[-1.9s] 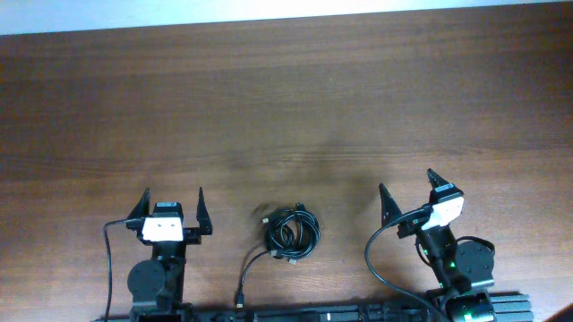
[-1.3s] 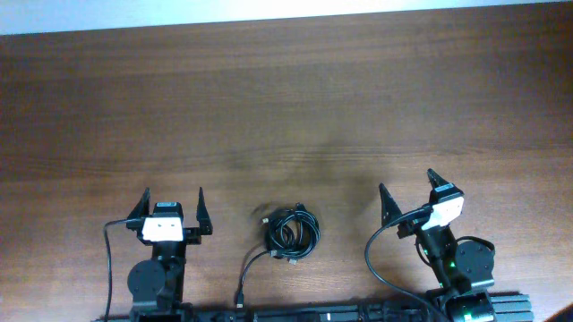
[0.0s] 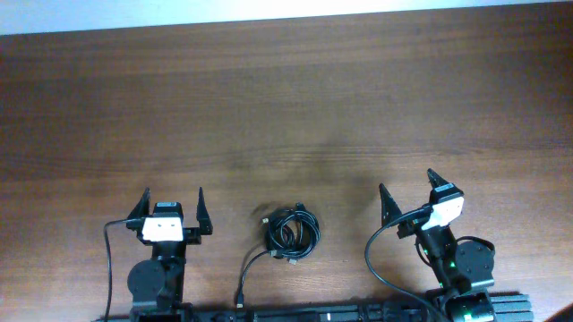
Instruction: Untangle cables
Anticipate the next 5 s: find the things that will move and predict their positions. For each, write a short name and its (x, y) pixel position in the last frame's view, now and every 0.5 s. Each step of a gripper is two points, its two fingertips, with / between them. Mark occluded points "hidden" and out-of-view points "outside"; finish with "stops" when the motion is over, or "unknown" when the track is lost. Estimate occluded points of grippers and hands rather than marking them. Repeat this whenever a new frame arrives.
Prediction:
robot's left gripper: (150, 188)/(200, 188) (150, 188)/(200, 188) (150, 188)/(200, 188) (147, 190)/(197, 189) (157, 164)/(207, 174) (209, 146)/(247, 169) (245, 172)/(274, 200) (254, 179)/(281, 207) (274, 196)/(298, 226) (276, 210)/(293, 232) (286, 219)/(287, 220)

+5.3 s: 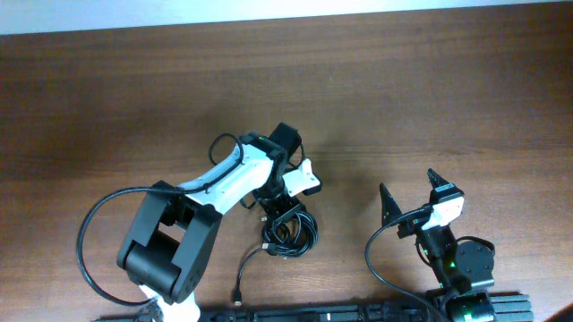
black cable bundle: (287, 235) (289, 196) (297, 141) (294, 137) (314, 142) (334, 148) (343, 150) (345, 151) (347, 151) (353, 155) (363, 155)
robot's left gripper: (287, 218)/(288, 219) (284, 174)/(286, 176) (283, 123)/(285, 125) (274, 119)/(276, 121) (295, 110)/(297, 112) (324, 122)/(326, 124) (336, 130)/(337, 133) (333, 119)/(335, 121) (341, 130)/(342, 133) (349, 141)/(350, 143) (356, 149)/(357, 151)
robot's right gripper: (382, 185)/(426, 171) (382, 185)/(426, 171) (382, 184)/(426, 171) (380, 188)/(422, 173) (395, 194)/(440, 183) (374, 165)/(414, 155) (369, 164)/(408, 148) (366, 167)/(404, 146) (364, 165)/(400, 138) (357, 172)/(389, 136) (385, 143)/(428, 135)

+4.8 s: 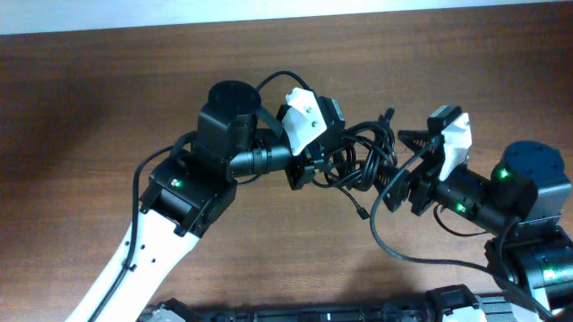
black cable bundle: (360, 155) (369, 157) (362, 158) (355, 160) (352, 162) (354, 165) (359, 170) (361, 173) (358, 162) (357, 154) (351, 132)
robot's left gripper: (354, 141)/(355, 143) (364, 161)/(364, 163) (329, 132)/(329, 132) (320, 147)/(320, 147) (330, 159)/(330, 159) (338, 162)/(338, 162) (353, 183)/(353, 183) (350, 198)/(350, 198) (335, 178)/(335, 178) (324, 165)/(324, 165) (315, 147)/(315, 147)
robot's right gripper: (365, 158)/(400, 133) (398, 142)/(443, 141) (376, 161)/(420, 145) (370, 153)/(412, 125) (375, 152)/(421, 124) (375, 155)/(420, 125) (375, 144)/(414, 114) (393, 123)/(437, 107) (408, 125)/(456, 116) (416, 125)/(469, 120) (412, 134)/(468, 126)

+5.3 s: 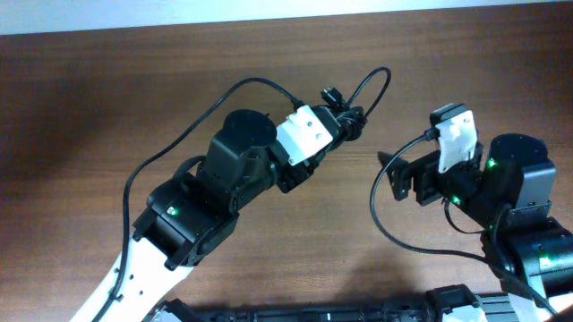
black cable bundle: (346, 116) (357, 134) (365, 146) (369, 140) (370, 135) (369, 144) (367, 132) (365, 115) (368, 98) (396, 76) (389, 77)
robot's left gripper: (315, 127)/(315, 127) (331, 140)/(331, 140) (332, 156)/(332, 156) (318, 133)/(322, 140) (297, 121)/(313, 142) (333, 130)/(337, 139) (325, 116)/(325, 116) (292, 117)/(292, 117) (289, 133)/(289, 133) (284, 151)/(300, 143) (264, 143)/(309, 125)
robot's right gripper: (379, 155)/(425, 132) (358, 165)/(391, 129) (356, 170)/(365, 147) (371, 150)/(372, 148) (376, 145)/(377, 144) (363, 161)/(364, 160) (360, 156)/(361, 155) (362, 132)/(362, 131) (367, 109)/(367, 109) (397, 83)/(397, 83) (387, 99)/(388, 98)

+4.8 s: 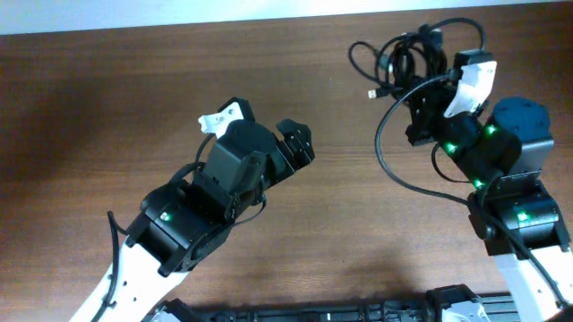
black cable bundle: (413, 63) (368, 109) (354, 139) (352, 144) (329, 122) (324, 113) (333, 118) (332, 118) (337, 119) (335, 114) (324, 97)
robot's left gripper: (266, 156)/(307, 130) (274, 116)/(327, 138) (307, 113)/(347, 161) (333, 133)/(333, 133) (307, 112)/(308, 112) (295, 111)/(296, 111) (308, 112)/(309, 113) (308, 110)/(309, 110) (316, 108)/(317, 108) (320, 107)/(320, 107) (302, 94)/(303, 94)
robot's right gripper: (408, 80)/(409, 80) (361, 132)/(361, 132) (351, 152)/(351, 152) (348, 163)/(348, 162) (347, 163)/(357, 141) (354, 139)/(367, 121) (357, 131)/(358, 129) (353, 140)/(353, 140) (348, 155)/(351, 143) (351, 145)/(351, 145) (350, 150)/(350, 149)

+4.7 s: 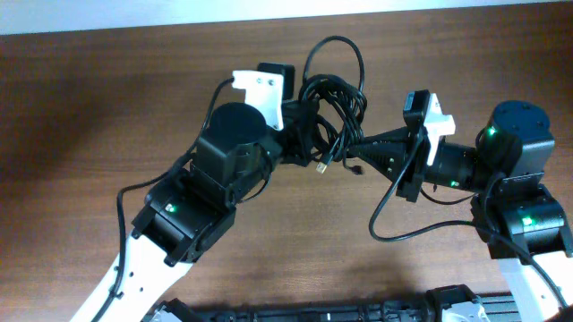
black cable bundle: (333, 110) (318, 89) (307, 80) (318, 100) (336, 121) (329, 114) (326, 111) (338, 123) (347, 134) (347, 139) (347, 144)
robot's left gripper: (313, 101)/(314, 101) (295, 82)/(295, 82) (276, 76)/(277, 76) (305, 102)/(306, 102) (322, 112)/(323, 112) (306, 100)/(307, 101) (306, 102)/(307, 103) (321, 113)/(321, 113) (335, 131)/(336, 131) (345, 142)/(346, 143) (332, 141)/(332, 142)
robot's right gripper: (351, 148)/(351, 147) (352, 151)/(352, 151) (349, 159)/(364, 133) (353, 131)/(380, 105) (368, 133)/(401, 123) (368, 139)/(406, 122) (367, 135)/(407, 105) (363, 139)/(400, 103) (374, 123)/(419, 96) (390, 125)/(440, 111) (415, 118)/(473, 112)

